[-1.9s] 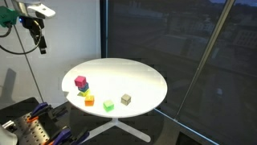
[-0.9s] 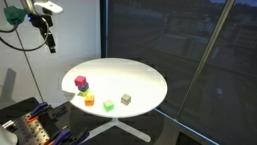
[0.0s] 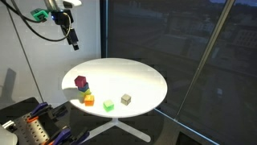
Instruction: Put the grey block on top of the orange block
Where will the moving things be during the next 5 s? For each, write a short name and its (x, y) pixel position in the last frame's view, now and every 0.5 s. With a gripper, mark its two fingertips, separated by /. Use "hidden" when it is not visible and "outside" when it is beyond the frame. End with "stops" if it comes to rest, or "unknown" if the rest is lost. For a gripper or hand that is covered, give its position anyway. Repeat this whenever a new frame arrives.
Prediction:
gripper: (76, 50)/(71, 45) (87, 51)/(81, 46) (97, 52)/(91, 48) (108, 59)/(102, 54) (116, 67)/(109, 62) (117, 70)/(112, 64) (117, 70)/(111, 65) (120, 72)/(113, 66) (124, 72)/(116, 67) (128, 75)/(118, 70) (131, 83)/(122, 78)

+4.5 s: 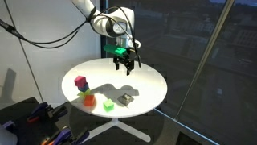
gripper: (128, 75)/(118, 70) (131, 83)/(122, 77) (134, 88)/(125, 82) (132, 90)/(123, 85) (132, 91)/(123, 85) (130, 94)/(121, 89) (131, 96)/(122, 91) (131, 97)/(122, 92) (132, 98)/(123, 93) (132, 99)/(123, 94) (131, 101)/(123, 96)

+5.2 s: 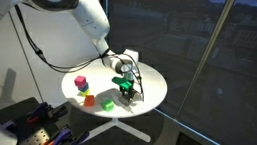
grey block: (126, 99) (127, 99) (127, 96) (126, 91) (124, 87) (121, 85) (118, 83) (117, 83) (118, 82) (118, 77) (114, 74)
gripper: (130, 101)/(124, 98) (129, 101)/(124, 98) (130, 97)/(125, 94) (129, 92)/(124, 89) (126, 88)/(121, 85) (123, 85)/(118, 82) (120, 84)/(115, 81) (119, 84)/(114, 81) (120, 83)/(115, 80) (121, 77)/(115, 74) (116, 74)/(111, 72)

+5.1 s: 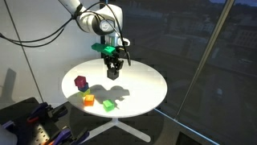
grey block: (113, 74) (106, 76) (104, 77) (102, 79) (100, 80) (99, 82) (97, 83) (97, 84) (96, 84) (94, 85) (92, 88)
gripper: (115, 75)/(110, 72) (109, 76)/(102, 74) (105, 77)/(98, 75) (104, 78)/(98, 76) (104, 81)/(97, 79) (103, 82)/(96, 80) (101, 84)/(94, 82) (100, 85)/(93, 83) (100, 85)/(93, 83) (97, 85)/(90, 83) (96, 87)/(89, 86)

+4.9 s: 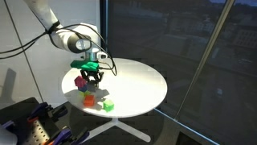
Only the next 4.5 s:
grey block: (92, 87) (91, 90) (89, 92) (89, 94) stops
gripper: (97, 87)/(89, 85) (94, 90)/(87, 89) (93, 92)/(86, 91) (93, 94)/(85, 92) (94, 94)/(83, 92) (94, 92)/(82, 89) (93, 85)/(81, 81) (93, 79)/(83, 75) (94, 71)/(85, 67) (89, 65)/(81, 61)

